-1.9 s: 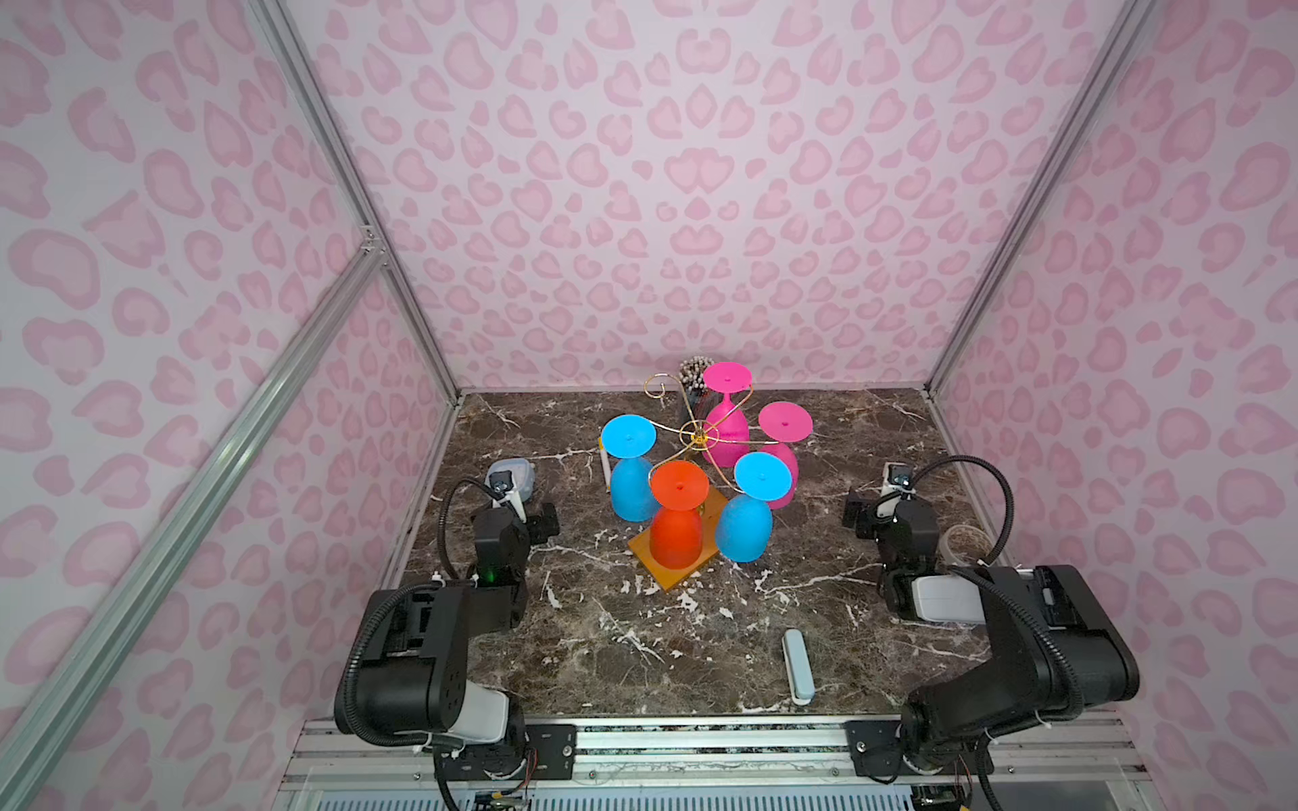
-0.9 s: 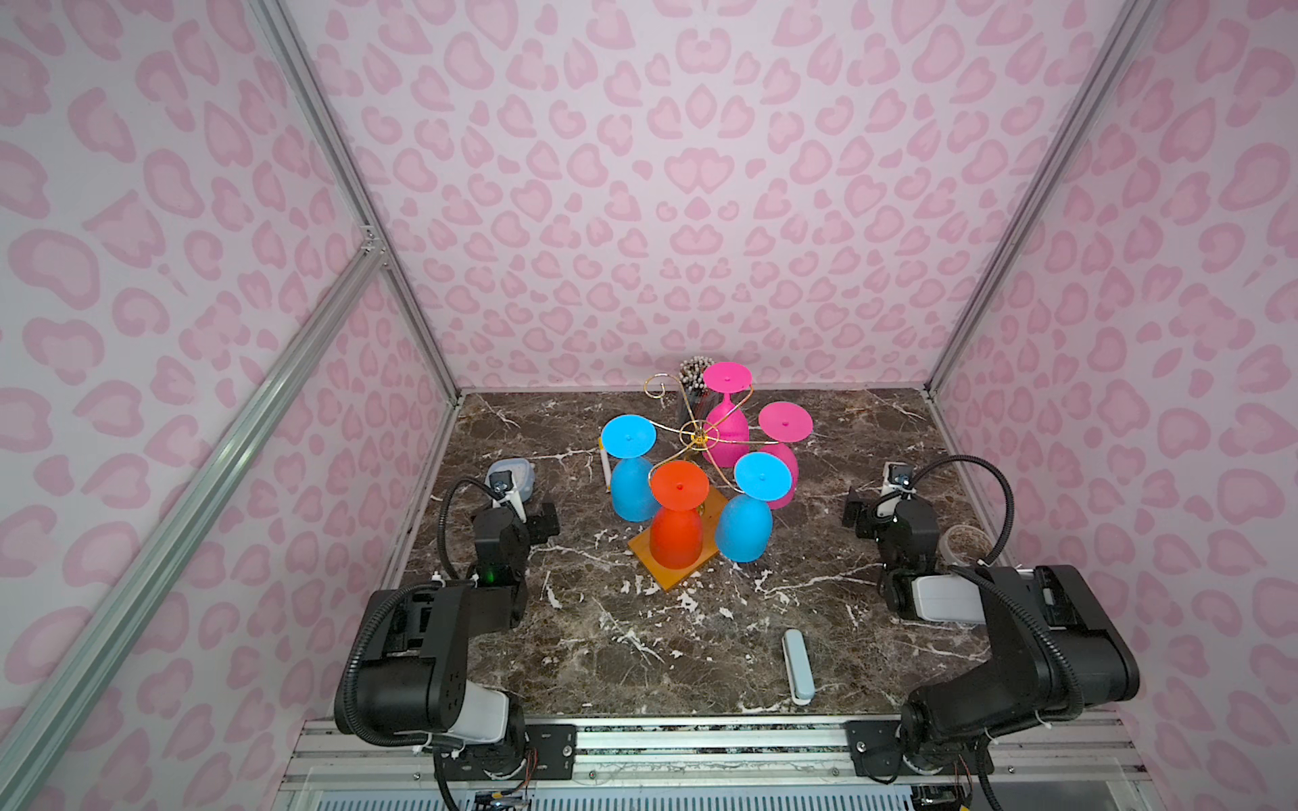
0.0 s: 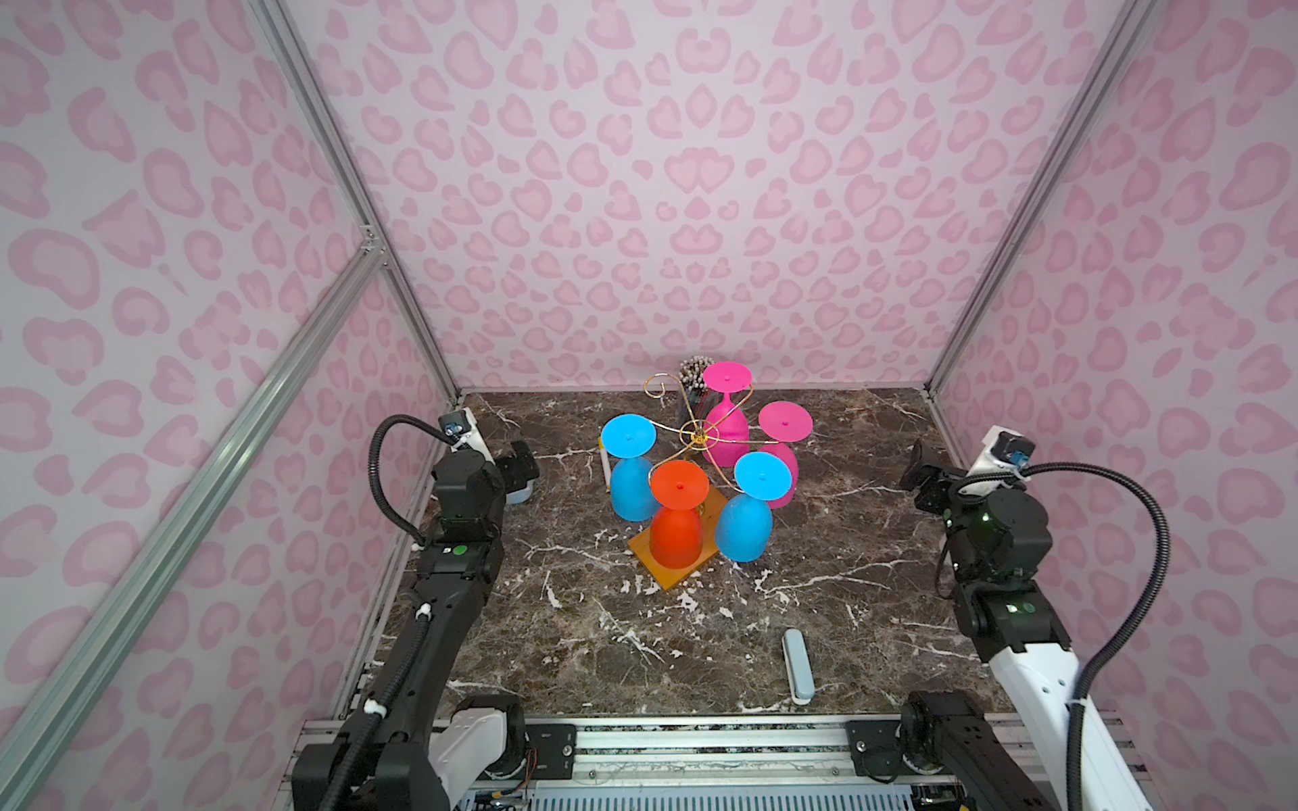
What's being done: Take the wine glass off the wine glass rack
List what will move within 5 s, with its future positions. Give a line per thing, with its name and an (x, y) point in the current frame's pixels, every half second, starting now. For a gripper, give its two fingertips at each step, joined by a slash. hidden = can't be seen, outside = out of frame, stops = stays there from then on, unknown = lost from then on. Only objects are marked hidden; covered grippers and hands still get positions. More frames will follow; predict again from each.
pink wine glass: (781, 458) (781, 458) (781, 458) (781, 458) (781, 458) (781, 458) (779, 457) (779, 450) (774, 450) (764, 445) (753, 427)
left gripper: (487, 442)/(523, 440) (512, 446)/(535, 445) (541, 449)/(555, 449) (547, 452)/(560, 453) stops
right gripper: (917, 440)/(953, 444) (882, 408)/(906, 408) (842, 376)/(854, 370) (825, 390)/(835, 384) (808, 404)/(817, 398) (800, 412)/(808, 406) (799, 415)/(806, 411) (799, 416)/(805, 413) (793, 417)/(799, 414) (784, 414)/(790, 410) (771, 397)/(777, 393)

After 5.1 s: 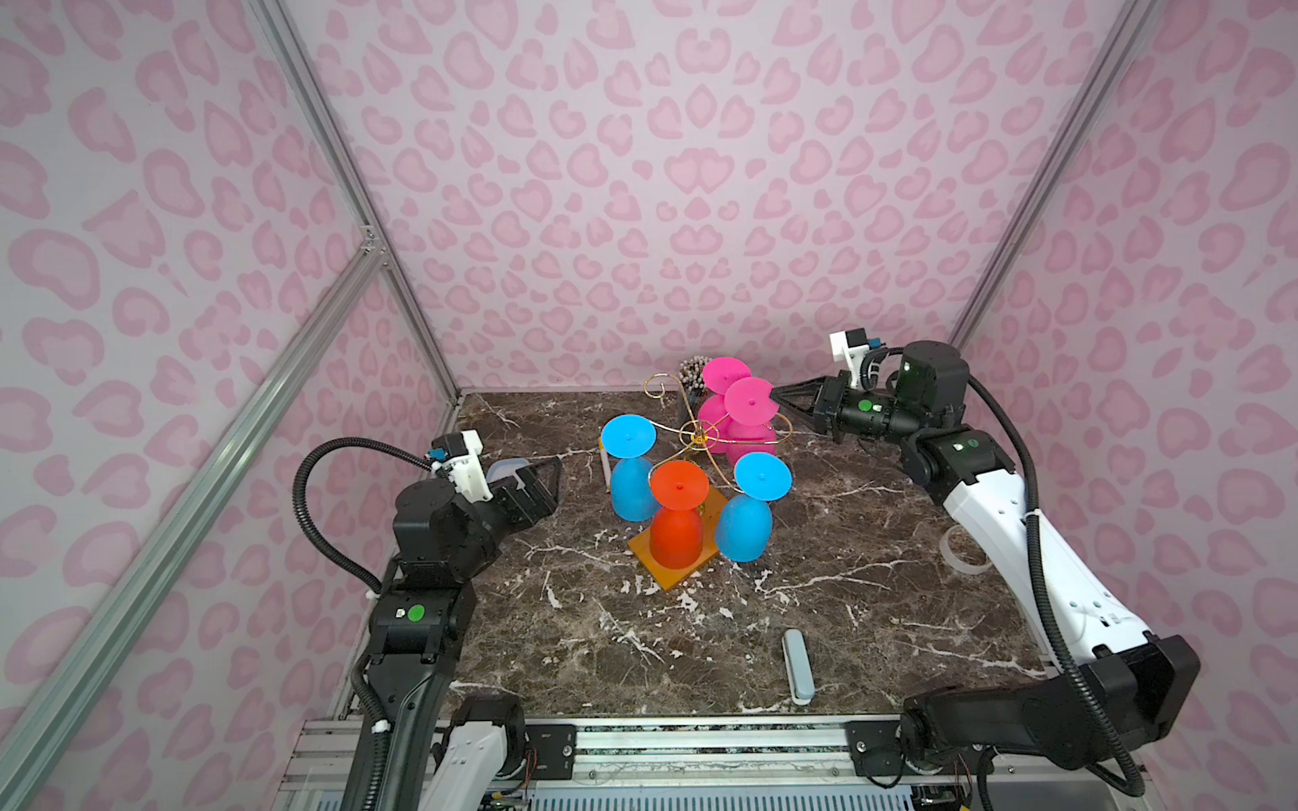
pink wine glass: (750, 424) (759, 422) (783, 418) (817, 408) (854, 379) (864, 363) (844, 377) (827, 389) stops
left gripper: (552, 458)/(562, 460) (552, 458)/(562, 460) (552, 458)/(562, 460) (550, 438)/(560, 440) (594, 375)/(604, 379) (712, 373)/(722, 379) (764, 396)/(773, 411) (815, 420)/(823, 430) (819, 427)/(826, 435) stops
right gripper: (769, 393)/(775, 389) (779, 387)/(785, 383) (801, 385)/(807, 381) (840, 377)/(846, 373) (868, 365)/(874, 361) (866, 391)/(872, 387) (846, 441)/(850, 435) (831, 470)/(836, 464) (825, 475)/(829, 468) (821, 478)/(825, 472) (823, 504)/(848, 449)

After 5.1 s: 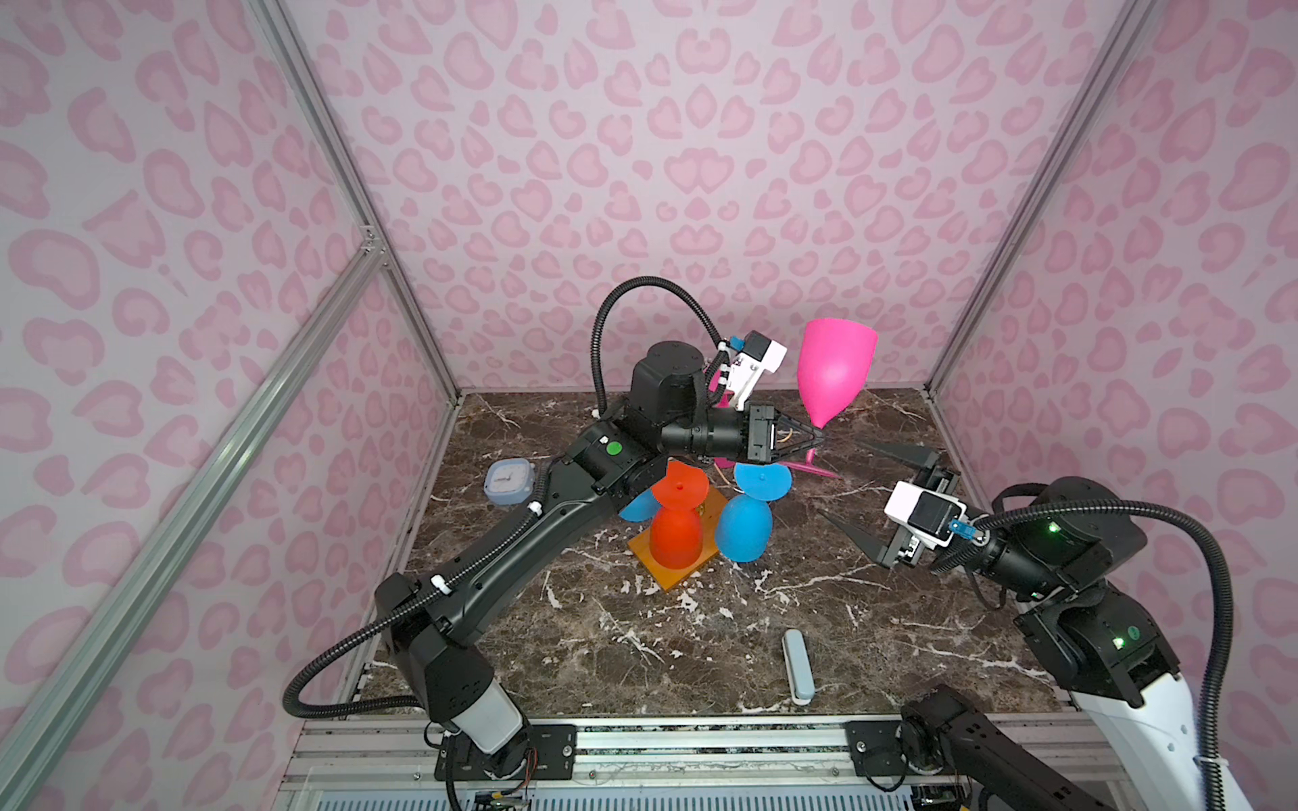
pink wine glass: (831, 385) (777, 339) (743, 337) (738, 353) (741, 363) (750, 373) (762, 381) (774, 379) (816, 358) (900, 339) (888, 411)
left gripper: (819, 434)/(825, 440) (771, 385)/(777, 391) (721, 372)/(728, 378) (699, 369)/(706, 377) (693, 371)/(699, 380) (703, 377)/(707, 385) (716, 379)/(720, 387) (718, 365)/(724, 399) (706, 344)/(721, 421) (669, 351)/(709, 437) (645, 363)/(695, 450)
right gripper: (823, 513)/(856, 440) (860, 412)/(931, 361) (853, 364)/(888, 346) (834, 365)/(844, 356) (821, 374)/(829, 366) (814, 376)/(820, 369) (813, 381)/(818, 375) (821, 379)/(826, 373) (861, 359)/(867, 353) (942, 351)/(948, 344) (923, 412)/(929, 406)

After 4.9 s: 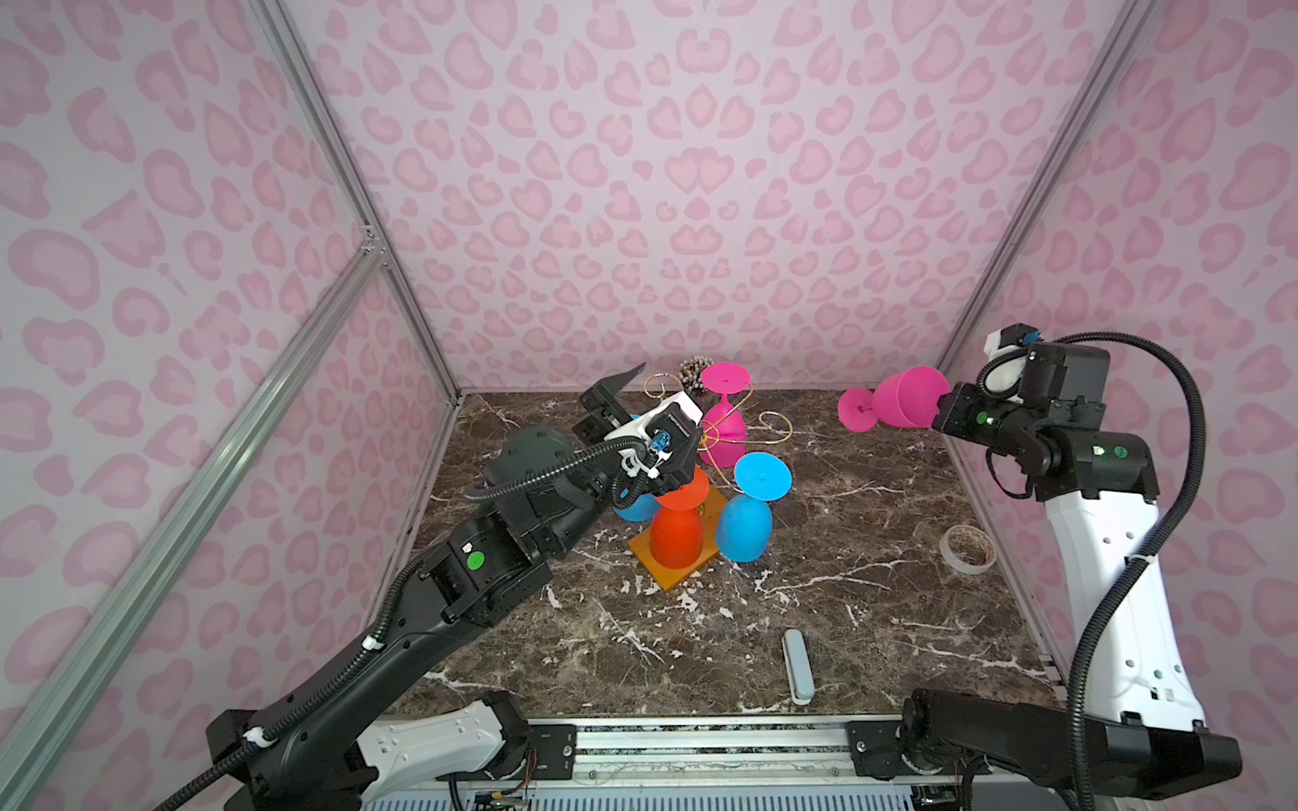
pink wine glass: (898, 401) (860, 435) (829, 462) (810, 481) (802, 488) stops
left gripper: (647, 363)/(696, 450) (636, 365)/(690, 450) (614, 374)/(674, 452) (590, 388)/(660, 450) (582, 397)/(657, 450) (582, 399)/(657, 450) (581, 401)/(654, 452) (579, 403)/(652, 453) (566, 401)/(649, 454) (560, 411)/(630, 431) (584, 419)/(623, 430)
right gripper: (935, 405)/(941, 399) (891, 429)/(898, 423) (856, 447)/(862, 441) (827, 459)/(833, 453) (814, 466)/(820, 460) (813, 471)/(819, 465) (813, 474)/(821, 466) (815, 470)/(823, 461) (846, 452)/(854, 442) (862, 460)/(870, 447) (868, 461)/(876, 449)

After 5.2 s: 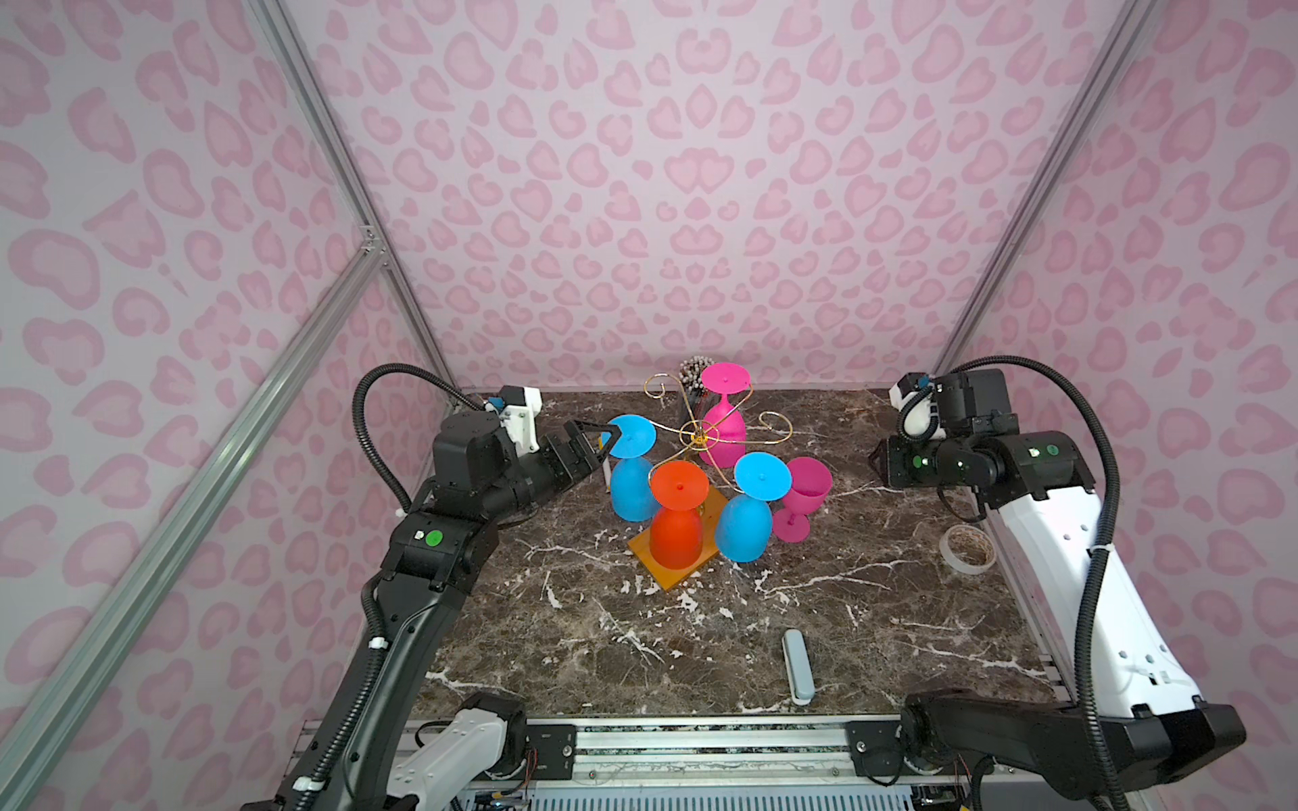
blue wine glass: (633, 472) (633, 472) (633, 472) (630, 470) (621, 459) (624, 463) (622, 463) (627, 455) (626, 448) stops
left gripper: (594, 422)/(621, 430) (608, 425)/(625, 433) (614, 428)/(626, 435) (618, 431)/(626, 437) (617, 434)/(623, 440) (617, 434)/(623, 440) (617, 433)/(623, 439) (618, 427)/(624, 431) (617, 420)/(623, 424) stops

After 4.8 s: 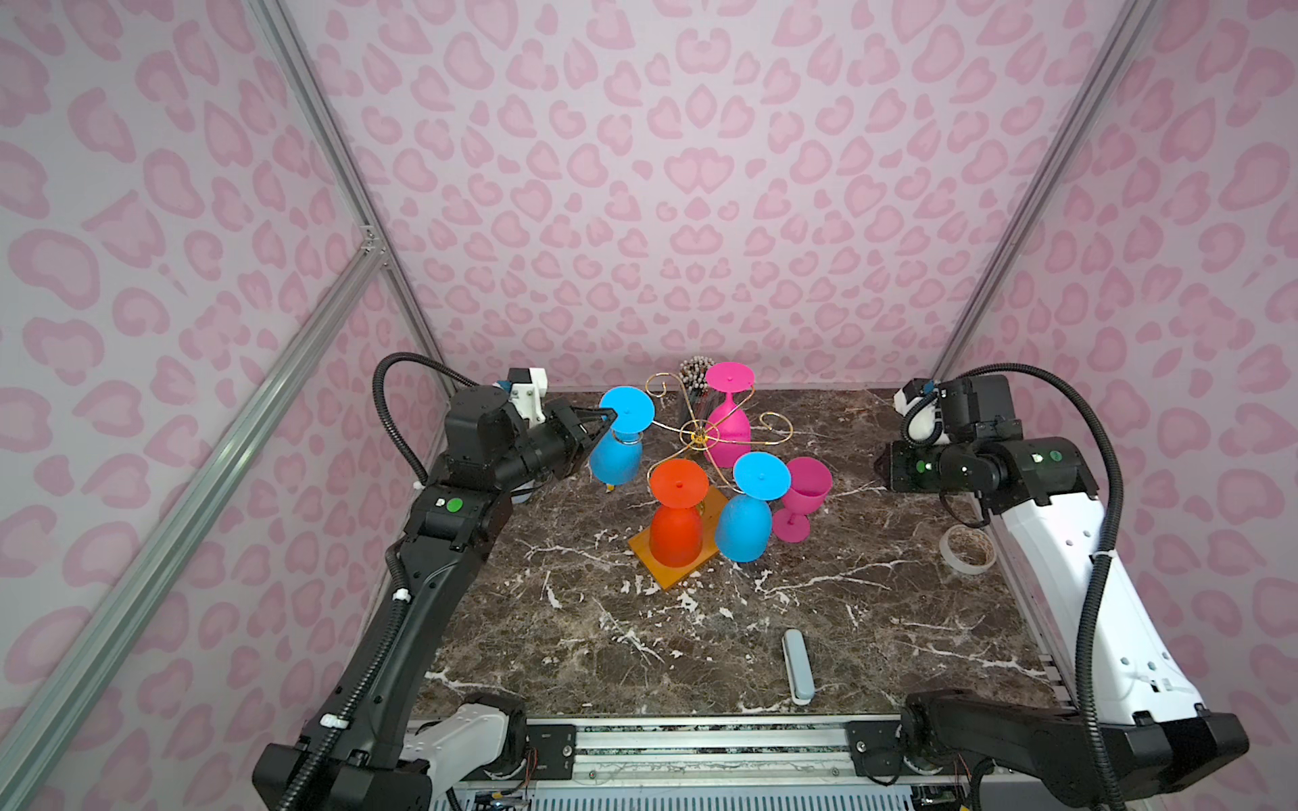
blue wine glass: (621, 438) (637, 441) (647, 448) (643, 460) (626, 474) (615, 441) (609, 366) (742, 353) (797, 361) (820, 372) (823, 376)
left gripper: (613, 410)/(619, 414) (629, 411)/(635, 416) (638, 419)/(644, 424) (632, 433)/(638, 438) (615, 450)/(621, 455) (612, 432)/(618, 437) (622, 383)/(628, 389) (750, 414)/(754, 420) (803, 438)/(807, 446) (822, 453)/(826, 461) (826, 457)/(830, 465)
right gripper: (874, 464)/(882, 452) (874, 464)/(882, 452) (875, 463)/(883, 451) (875, 461)/(883, 449) (872, 458)/(880, 447) (863, 432)/(871, 422) (849, 386)/(859, 378) (840, 379)/(848, 369) (819, 409)/(832, 397) (811, 422)/(821, 414) (813, 425)/(820, 419)

